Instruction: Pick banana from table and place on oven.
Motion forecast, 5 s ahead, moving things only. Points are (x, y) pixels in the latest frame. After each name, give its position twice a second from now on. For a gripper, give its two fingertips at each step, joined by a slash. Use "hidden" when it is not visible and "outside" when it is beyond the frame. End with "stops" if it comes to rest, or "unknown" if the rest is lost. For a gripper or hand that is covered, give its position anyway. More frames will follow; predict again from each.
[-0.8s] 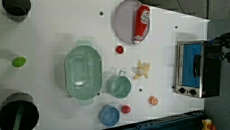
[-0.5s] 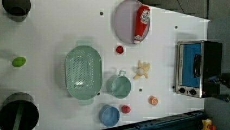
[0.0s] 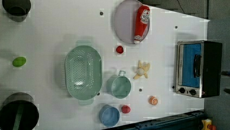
peeled toy banana: (142, 70) (142, 70) (142, 70) (142, 70) (142, 69) (143, 68) (165, 65) (217, 60) (229, 69) (224, 73) (217, 76)
black robot gripper: (221, 73)/(223, 90) (171, 66)/(178, 81) (150, 71)/(158, 83) (145, 64)/(152, 75) (142, 64)/(149, 73) (140, 65)/(146, 71) (162, 61)/(168, 66) outside outside outside (213, 60)/(221, 70)

